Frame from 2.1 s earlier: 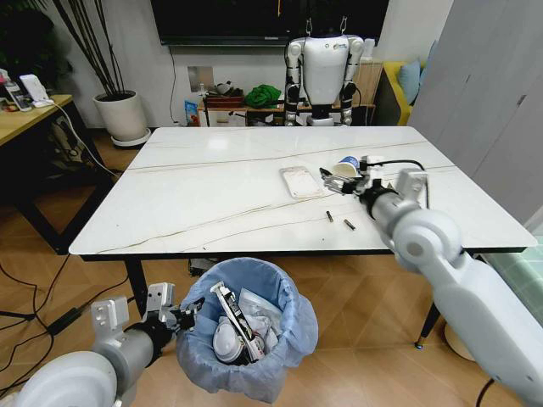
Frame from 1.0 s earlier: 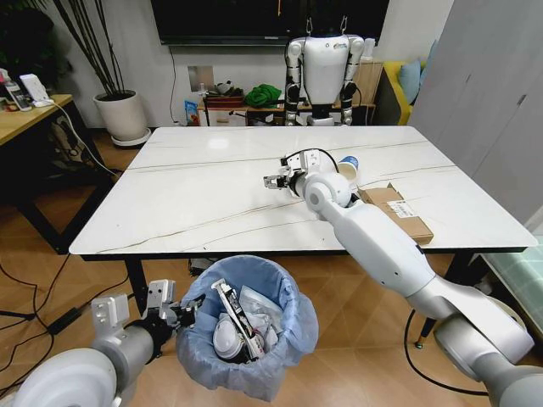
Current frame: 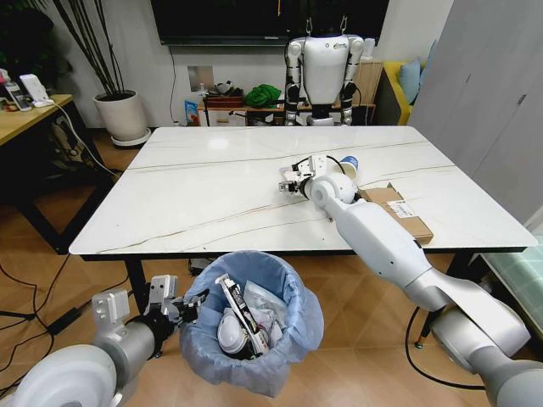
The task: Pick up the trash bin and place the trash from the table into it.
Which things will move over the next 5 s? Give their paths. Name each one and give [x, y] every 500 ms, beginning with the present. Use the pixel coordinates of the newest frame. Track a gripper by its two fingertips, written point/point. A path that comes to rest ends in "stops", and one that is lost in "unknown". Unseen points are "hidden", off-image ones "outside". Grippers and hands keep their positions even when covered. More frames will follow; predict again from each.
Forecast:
trash bin with blue liner: [250, 320] [252, 318] [253, 319] [254, 320] [254, 321] [254, 317] [254, 314] [253, 311] [252, 308] [253, 302] [267, 296]
flat white plastic package: [301, 182] [303, 181] [300, 182] [300, 182] [305, 176] [311, 159] [296, 152] [278, 173] [273, 224] [254, 217] [250, 242]
robot's left gripper: [205, 292]/[206, 292] [208, 290]/[209, 290] [208, 290]/[209, 290] [208, 290]/[209, 290] [209, 290]/[210, 290] [209, 287]/[210, 287] [209, 284]/[210, 284] [208, 281]/[209, 281] [207, 280]/[208, 280] [210, 276]/[211, 276] [225, 266]/[226, 266]
robot's right gripper: [303, 182]/[281, 184] [300, 184]/[292, 185] [296, 187]/[296, 187] [297, 181]/[297, 181] [304, 175]/[304, 175] [310, 158]/[310, 158] [301, 149]/[301, 149] [287, 173]/[286, 173] [283, 228]/[283, 228] [266, 213]/[266, 213] [261, 250]/[260, 250]

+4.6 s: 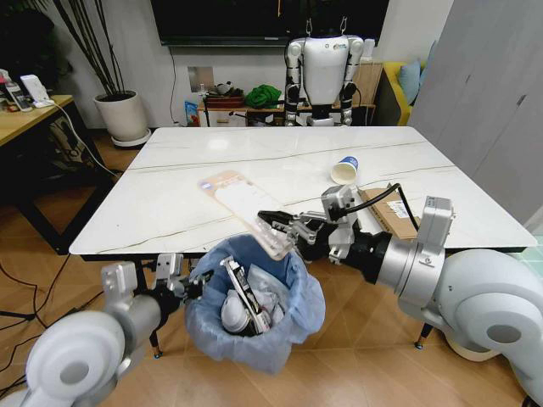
trash bin with blue liner: [254, 301] [270, 295] [273, 297] [270, 303] [265, 317] [255, 337] [247, 342] [247, 341] [248, 339] [250, 336] [251, 333]
flat white plastic package: [249, 213] [250, 249] [260, 258] [265, 272] [257, 306] [249, 328] [243, 333] [242, 331] [243, 329] [244, 327] [245, 325]
robot's left gripper: [210, 272]/[211, 272] [227, 267]/[228, 267] [229, 269]/[230, 269] [225, 273]/[226, 273] [221, 286]/[222, 286] [214, 310]/[215, 310] [206, 313]/[206, 313] [205, 312]/[206, 312] [206, 311]/[207, 311] [208, 308]/[209, 308] [209, 305]/[210, 304]
robot's right gripper: [262, 216]/[262, 216] [261, 254]/[261, 254] [264, 264]/[256, 273] [279, 252]/[255, 279] [291, 229]/[261, 255] [339, 190]/[307, 192] [353, 205]/[324, 205] [354, 214]/[330, 216] [352, 220]/[336, 222] [352, 224]/[341, 225] [348, 225]/[345, 225]

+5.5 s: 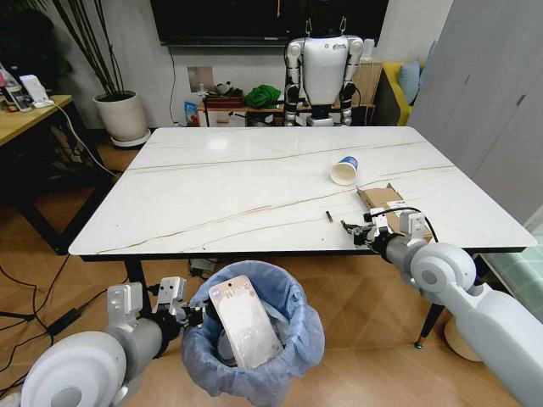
trash bin with blue liner: [252, 332] [252, 330] [253, 323] [254, 317] [255, 310] [255, 316] [256, 322] [256, 322] [256, 320] stops
flat white plastic package: [245, 321] [245, 320] [246, 313] [247, 307] [248, 300] [249, 306] [251, 312] [250, 312] [251, 310] stops
small black battery: [345, 226] [341, 215] [319, 238] [297, 261] [275, 285] hidden hidden hidden hidden hidden hidden
robot's left gripper: [209, 302]/[210, 301] [209, 300]/[210, 300] [206, 296]/[207, 296] [208, 289]/[209, 289] [212, 283]/[213, 283] [214, 286]/[215, 286] [213, 292]/[214, 292] [213, 291]/[214, 291] [213, 289]/[214, 289] stops
robot's right gripper: [346, 226]/[346, 226] [340, 214]/[340, 214] [307, 218]/[307, 218] [279, 250]/[279, 250] [284, 266]/[279, 269] [299, 237]/[277, 248] [339, 202]/[310, 206] [341, 204]/[313, 206] [339, 212]/[317, 213] [335, 217]/[324, 217] [331, 217]/[330, 217]

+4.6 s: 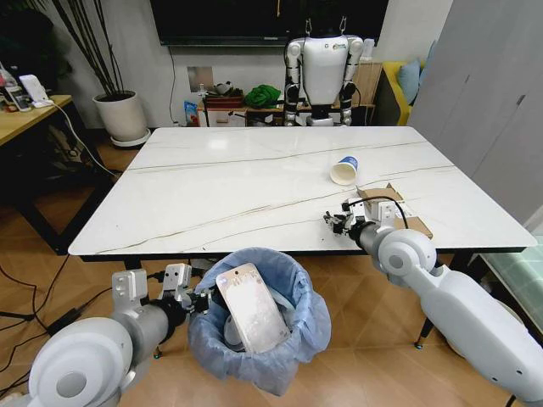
trash bin with blue liner: [258, 318] [258, 317] [258, 315] [258, 311] [257, 306] [258, 304] [257, 311] [256, 318] [257, 320] stops
flat white plastic package: [253, 309] [253, 308] [253, 306] [252, 302] [252, 297] [253, 296] [253, 303] [251, 308] [253, 309] stops
small black battery: [329, 216] [327, 208] [325, 202] hidden hidden hidden hidden hidden hidden hidden hidden
flat brown cardboard box: [395, 215] [395, 215] [395, 215] [395, 215] [395, 215] [395, 215] [395, 215] [395, 215] [394, 215] [386, 216] [375, 216]
robot's left gripper: [215, 288]/[216, 288] [215, 286]/[216, 286] [215, 286]/[216, 285] [211, 282]/[212, 282] [212, 276]/[214, 276] [215, 276]/[216, 276] [214, 282]/[215, 282] [212, 287]/[213, 287] stops
robot's right gripper: [334, 217]/[325, 217] [331, 216]/[331, 216] [321, 201]/[321, 201] [279, 222]/[279, 222] [267, 261]/[265, 262] [278, 251]/[261, 263] [310, 209]/[277, 222] [380, 198]/[344, 203] [407, 201]/[370, 202] [405, 202]/[368, 204] [404, 204]/[368, 205]

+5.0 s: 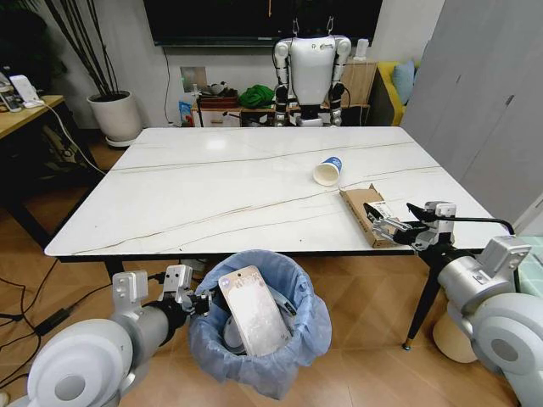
trash bin with blue liner: [259, 321] [259, 322] [259, 323] [255, 326] [250, 331] [251, 329] [252, 327] [253, 324] [256, 322] stops
flat white plastic package: [255, 311] [255, 312] [255, 313] [251, 317] [246, 322] [247, 319] [247, 317] [248, 314] [252, 312] stops
flat brown cardboard box: [375, 216] [359, 216] [347, 216] [349, 216] [349, 216] [348, 216] [347, 215] stops
robot's left gripper: [215, 290]/[216, 290] [215, 290]/[216, 290] [215, 292]/[216, 292] [212, 298]/[213, 298] [205, 304]/[206, 303] [203, 302]/[204, 301] [206, 299]/[207, 299] [208, 293]/[209, 293] [212, 289]/[213, 289] stops
robot's right gripper: [404, 204]/[368, 205] [404, 206]/[369, 206] [400, 207]/[365, 206] [379, 202]/[346, 202] [360, 208]/[327, 213] [353, 219]/[321, 225] [354, 223]/[331, 228] [345, 228]/[337, 230] [341, 234]/[335, 236] [343, 224]/[333, 227] [357, 201]/[329, 206]

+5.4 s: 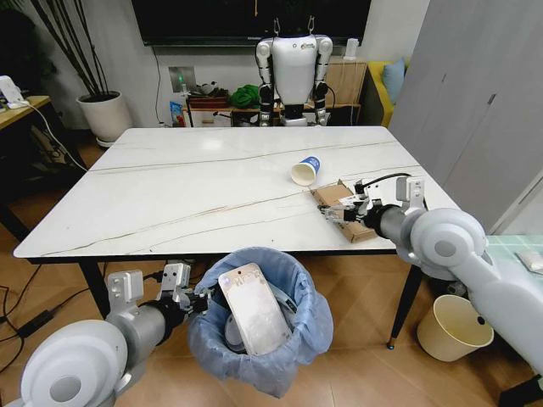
trash bin with blue liner: [259, 320] [259, 317] [263, 314] [265, 310] [266, 309] [266, 311] [266, 312] [264, 310] [260, 301] [259, 293] [260, 289]
flat white plastic package: [255, 309] [255, 307] [259, 304] [260, 300] [260, 300] [261, 301] [262, 303] [260, 300] [254, 292] [253, 284] [255, 280]
flat brown cardboard box: [348, 211] [347, 211] [343, 209] [336, 209] [335, 209] [338, 201] [341, 194] [334, 184] [312, 170] [298, 185] [276, 176]
robot's left gripper: [215, 288]/[216, 288] [216, 287]/[217, 286] [219, 282]/[220, 282] [221, 279]/[222, 278] [221, 278]/[222, 278] [222, 280]/[223, 280] [222, 281]/[223, 281] [221, 278]/[222, 278] [215, 272]/[216, 272] [214, 265]/[215, 265] [217, 260]/[218, 260]
robot's right gripper: [352, 203]/[322, 206] [354, 214]/[325, 219] [354, 218]/[331, 223] [344, 225]/[332, 228] [339, 226]/[331, 229] [340, 212]/[340, 212] [345, 202]/[345, 202] [349, 181]/[349, 181] [328, 173]/[328, 173] [316, 190]/[316, 191] [304, 186]/[304, 186]

